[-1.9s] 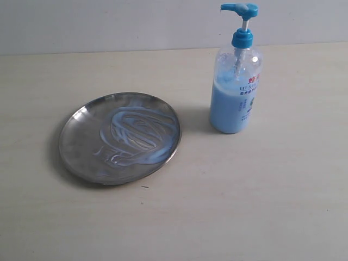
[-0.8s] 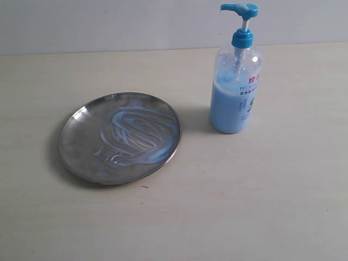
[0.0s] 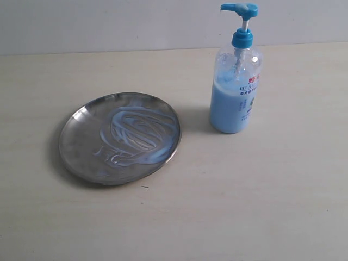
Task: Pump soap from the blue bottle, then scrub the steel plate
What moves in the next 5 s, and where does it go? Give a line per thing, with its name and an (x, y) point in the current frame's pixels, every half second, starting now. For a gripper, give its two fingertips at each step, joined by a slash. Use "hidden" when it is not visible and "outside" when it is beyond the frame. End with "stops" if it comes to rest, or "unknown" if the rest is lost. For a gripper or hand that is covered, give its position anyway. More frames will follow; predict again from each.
right gripper: outside outside outside (268, 27)/(339, 16) (264, 45)/(332, 36) (251, 61)/(314, 52) (238, 78)/(296, 68) (229, 92)/(283, 83) (218, 96)/(268, 86) (214, 92)/(263, 83) (209, 89)/(259, 81)

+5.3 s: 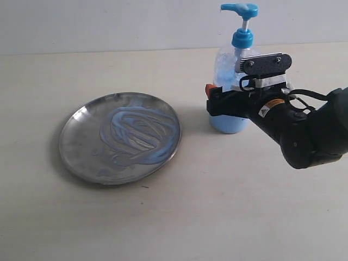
blue soap pump bottle: (235, 82) (235, 82) (235, 82) (235, 82) (235, 82) (234, 82) (231, 82) (227, 83) (228, 85) (225, 90) (218, 91)
right gripper: (207, 88)/(257, 80) (206, 82)/(256, 76) (206, 76)/(257, 72) (206, 78)/(257, 73) (207, 82)/(258, 76) (207, 84)/(255, 77) (205, 85)/(250, 79) (202, 86)/(246, 79) (202, 89)/(247, 80) (198, 95)/(244, 84) (192, 98)/(237, 85)

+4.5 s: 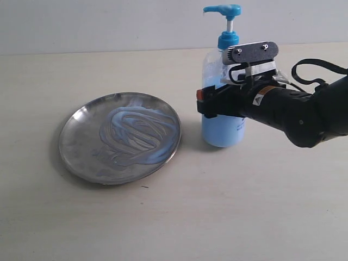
blue soap pump bottle: (225, 90) (218, 91) (210, 93) (204, 92) (195, 92) (191, 93) stops
left gripper: outside outside outside outside outside outside outside (51, 17)/(52, 14) (75, 14)/(77, 11) (106, 10)/(108, 7) (143, 8)/(145, 5)
right gripper: (198, 95)/(244, 84) (192, 98)/(237, 85) (186, 102)/(230, 87) (180, 103)/(224, 87) (173, 105)/(216, 87) (169, 107)/(211, 87) stops

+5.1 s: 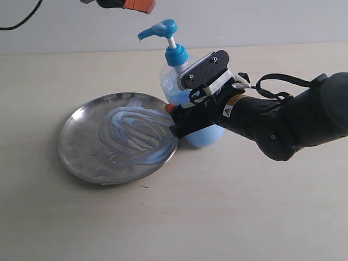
left gripper: (151, 8)/(153, 5) (152, 9)/(154, 6) (155, 9)/(157, 6) (159, 9)/(162, 6) (163, 8)/(166, 5) (166, 13)/(169, 10) (169, 15)/(172, 12) (172, 15)/(175, 13) (176, 34)/(179, 31) (180, 65)/(183, 62) (179, 36)/(182, 33)

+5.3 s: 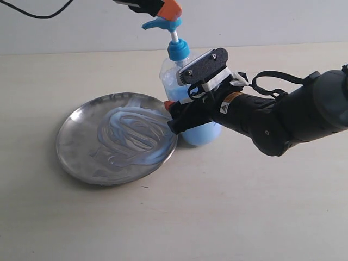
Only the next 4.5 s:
left gripper: (177, 16)/(179, 13) (165, 8)/(169, 5) (169, 16)/(172, 13) (170, 15)/(172, 12) (170, 14)/(173, 12) (169, 14)/(172, 11) (171, 13)/(173, 11) (175, 14)/(178, 11) (179, 15)/(181, 13) (182, 16)/(184, 14)

